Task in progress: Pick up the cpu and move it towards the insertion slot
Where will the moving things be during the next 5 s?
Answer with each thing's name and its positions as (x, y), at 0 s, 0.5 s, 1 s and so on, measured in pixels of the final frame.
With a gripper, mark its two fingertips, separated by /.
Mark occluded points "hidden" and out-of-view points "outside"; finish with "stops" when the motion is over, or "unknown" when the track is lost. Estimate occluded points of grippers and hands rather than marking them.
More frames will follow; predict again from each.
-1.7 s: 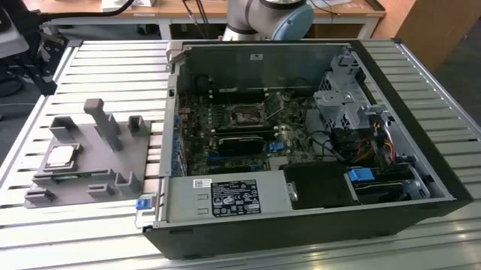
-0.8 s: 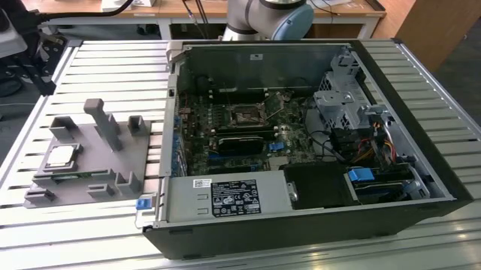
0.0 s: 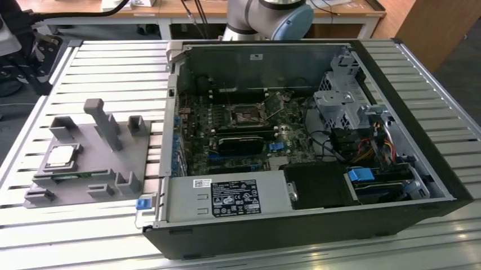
gripper: (45, 90)/(44, 91) (43, 91)/(42, 91) (41, 91)/(41, 91) (39, 91)/(39, 91) (38, 91)/(37, 91) (36, 91)/(36, 91) (34, 91)/(34, 91) (33, 91)/(32, 91) (31, 91)/(30, 91) stops

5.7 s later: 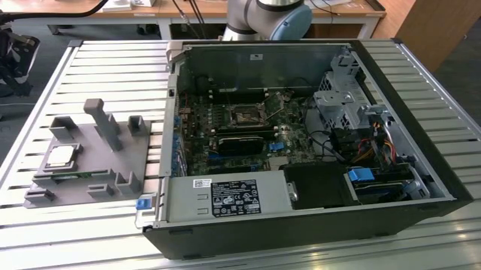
gripper: (25, 91)/(24, 91) (23, 91)/(23, 91) (21, 92)/(21, 92) (19, 92)/(19, 92) (17, 92)/(16, 92) (15, 92)/(14, 92) (13, 92)/(12, 92) stops

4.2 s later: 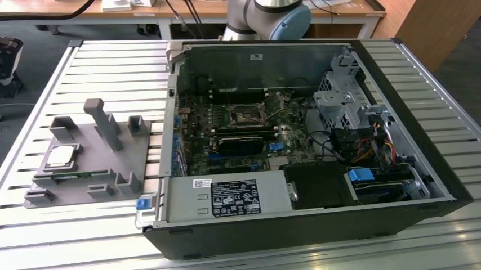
gripper: (10, 93)/(9, 93) (10, 94)/(9, 94) (10, 94)/(9, 94) (10, 95)/(9, 95) (10, 96)/(10, 96) (10, 97)/(10, 97) (11, 97)/(10, 97) (11, 98)/(10, 98) (11, 99)/(11, 99) stops

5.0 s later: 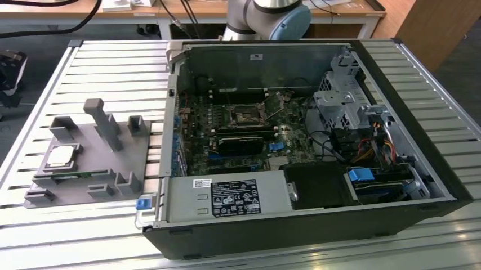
gripper: (13, 102)/(13, 102) (15, 106)/(15, 106) (18, 111)/(18, 111) (27, 115)/(15, 115) (35, 118)/(12, 119) (42, 120)/(8, 123) (44, 124)/(11, 126) (45, 127)/(12, 129) (47, 130)/(14, 132) (49, 133)/(17, 136) (52, 136)/(19, 139)

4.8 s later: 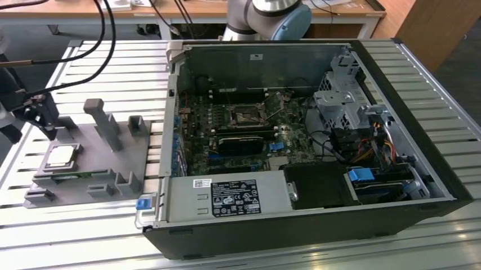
gripper: (51, 135)/(19, 138) (55, 138)/(19, 141) (59, 141)/(24, 143) (62, 143)/(27, 146) (64, 145)/(30, 148) (66, 147)/(32, 150) (67, 149)/(34, 152) (69, 151)/(36, 153) (70, 152)/(37, 154) (71, 153)/(39, 156) (73, 155)/(41, 157)

